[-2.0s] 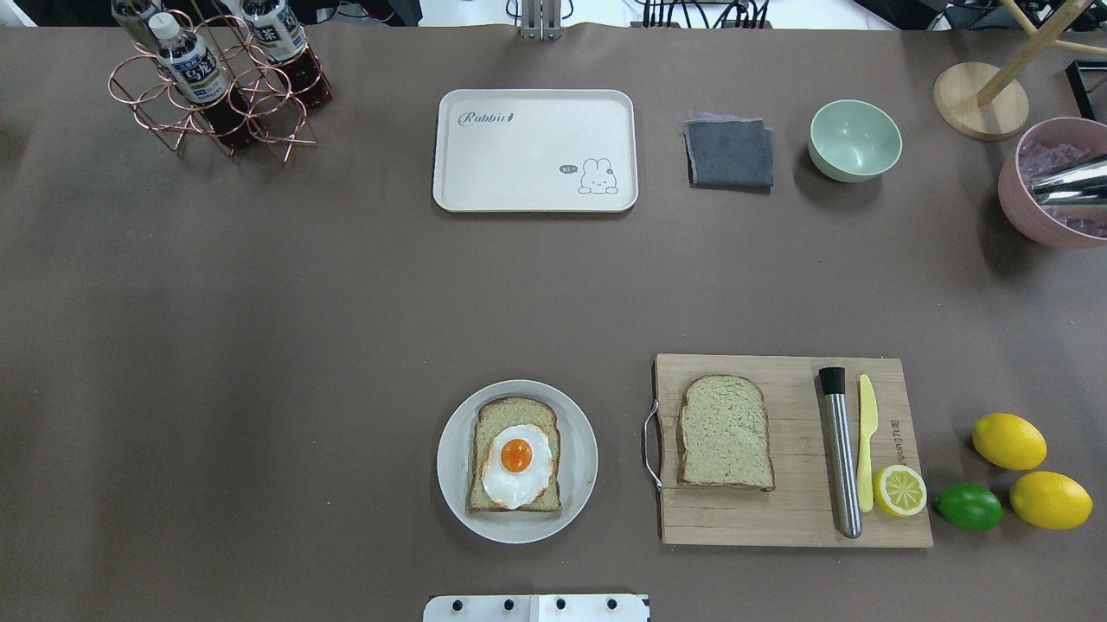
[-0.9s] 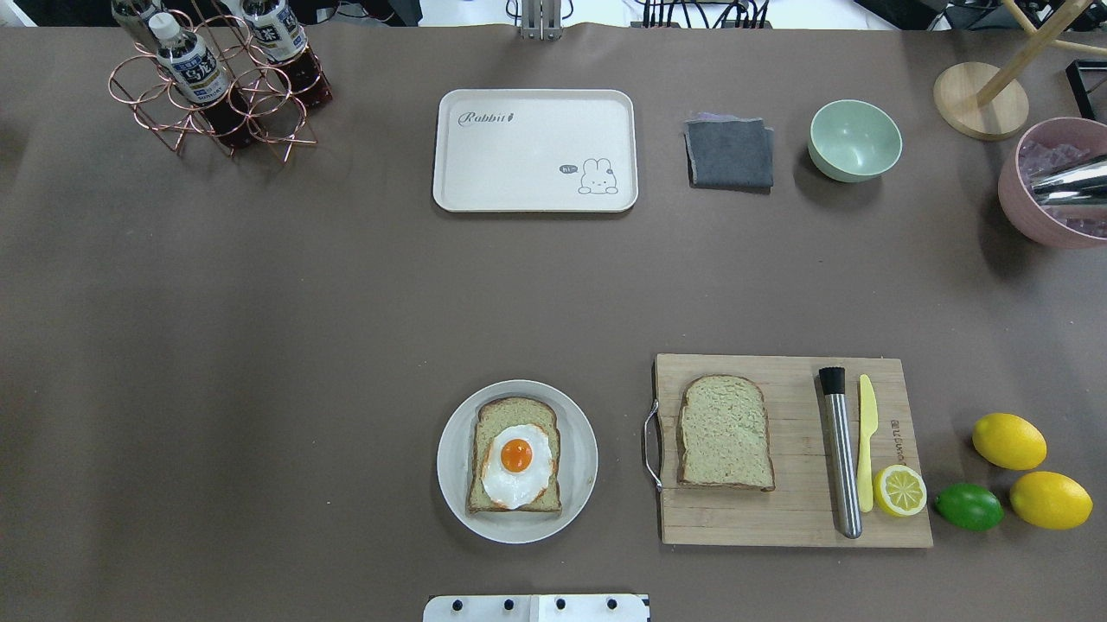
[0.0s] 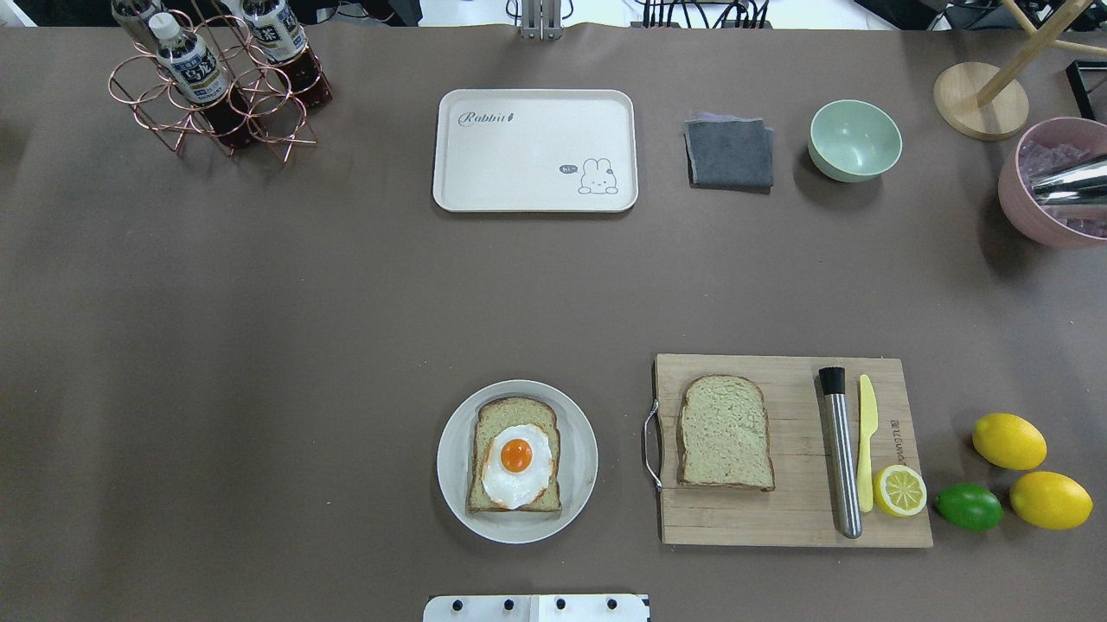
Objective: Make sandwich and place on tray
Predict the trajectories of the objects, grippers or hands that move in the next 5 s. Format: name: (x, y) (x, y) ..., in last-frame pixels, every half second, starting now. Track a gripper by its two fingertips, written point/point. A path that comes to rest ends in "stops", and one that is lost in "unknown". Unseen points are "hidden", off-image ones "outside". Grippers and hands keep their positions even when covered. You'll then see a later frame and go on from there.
robot's left gripper: outside outside outside outside outside (50, 139)/(98, 153) (190, 205)/(245, 208) (281, 263)/(339, 261) (315, 287)/(373, 284) (327, 294)/(386, 291) (329, 293)/(388, 290)
robot's right gripper: outside outside outside outside outside (1101, 207)/outside (1005, 216)/(1069, 202) (904, 243)/(970, 243) (795, 313)/(859, 322) (738, 377)/(795, 387) (735, 394)/(779, 402)

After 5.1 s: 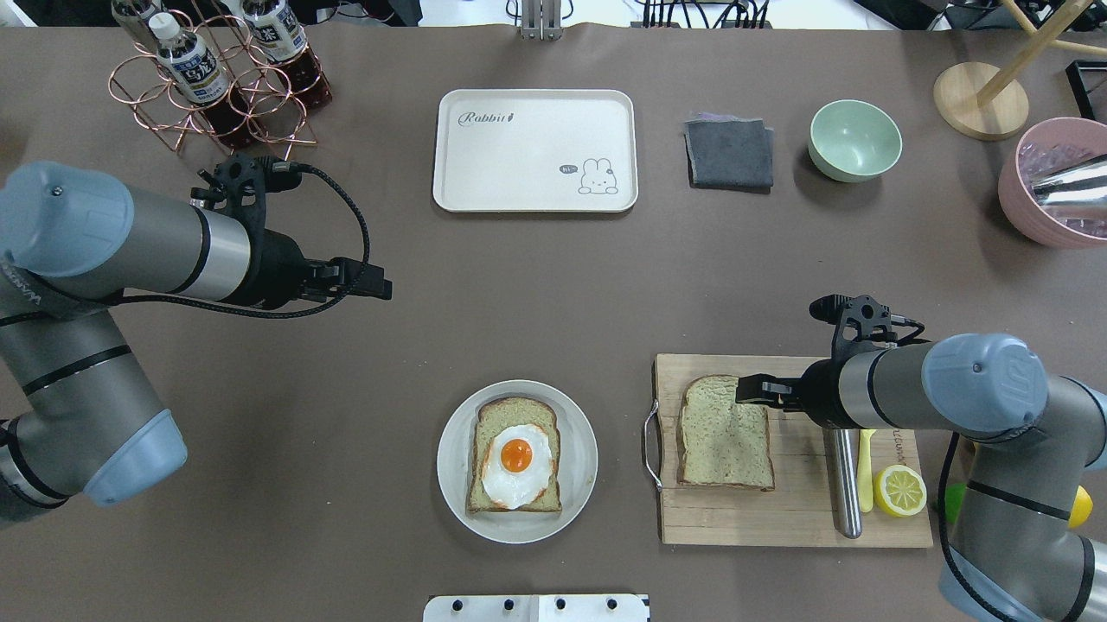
plain bread slice: (726, 434) (726, 434) (726, 434) (726, 434) (720, 428) (710, 407) (671, 396) (610, 421) (548, 446) (517, 455) (516, 451)
robot's right gripper: (738, 396)/(781, 403) (739, 396)/(773, 402) (739, 398)/(771, 404) (732, 401)/(764, 407) (745, 397)/(752, 398) (749, 366)/(756, 367) (680, 366)/(684, 367) (576, 415)/(579, 416) (549, 425)/(553, 425) (546, 420)/(550, 420) (538, 417)/(549, 417)

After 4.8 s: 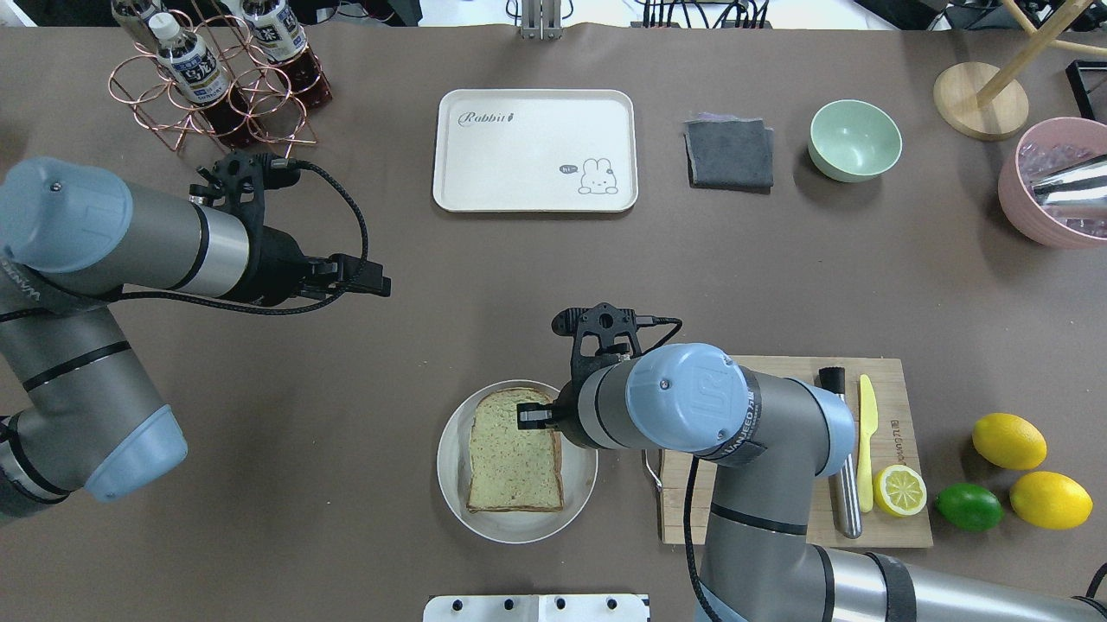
plain bread slice: (515, 451) (516, 450) (517, 449) (517, 447) (517, 447) (517, 447) (517, 447) (518, 447) (520, 447) (517, 482) (519, 458)
robot's left gripper: (328, 290)/(387, 288) (328, 291)/(387, 288) (329, 292)/(388, 289) (331, 301)/(390, 299) (359, 345)/(418, 345) (393, 415)/(452, 419) (408, 450)/(464, 457) (434, 470)/(459, 474) (438, 466)/(459, 470) (446, 459)/(448, 459) (447, 438)/(449, 438)
robot's right gripper: (543, 418)/(548, 418) (528, 409)/(559, 407) (561, 348)/(628, 349) (700, 261)/(766, 258) (932, 220)/(996, 205) outside outside stops

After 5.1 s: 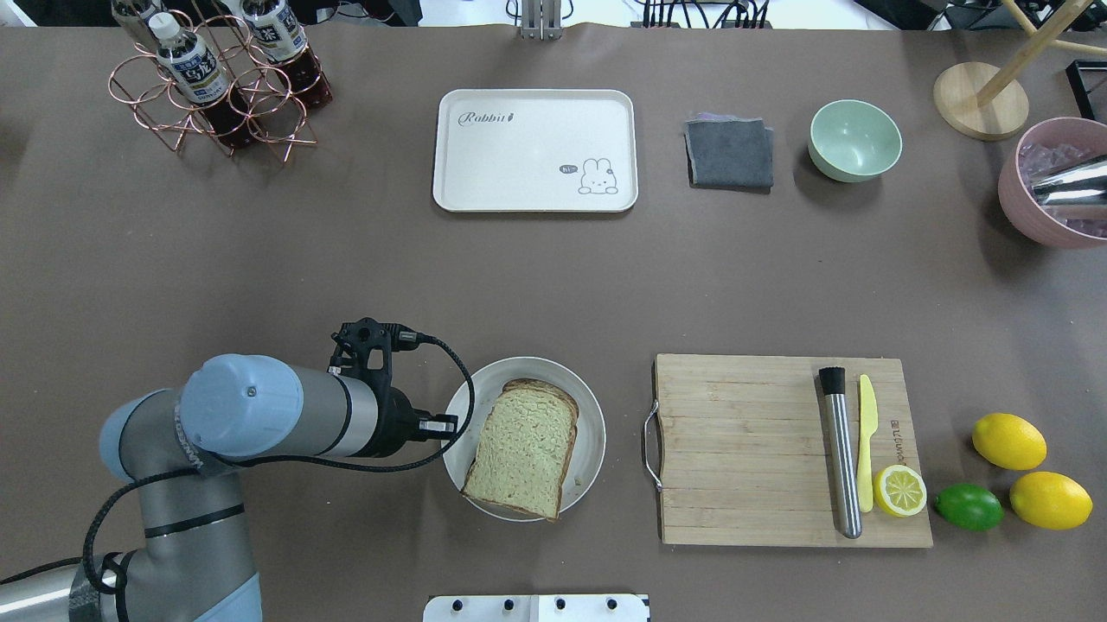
plain bread slice: (519, 453) (517, 379) (518, 297) (516, 158) (518, 147) (521, 136) stops
round white plate: (524, 439) (518, 370) (519, 292) (515, 160) (518, 150) (521, 140) stops
bread slice with egg: (526, 439) (521, 370) (521, 292) (518, 160) (520, 150) (522, 140) stops
robot's left gripper: (446, 428)/(448, 428) (443, 333)/(444, 333) (435, 204)/(436, 204) (440, 136)/(442, 135) (451, 122)/(452, 122) (452, 124)/(476, 121) (421, 119)/(478, 112) (316, 177)/(382, 170) (100, 194)/(171, 202) outside outside

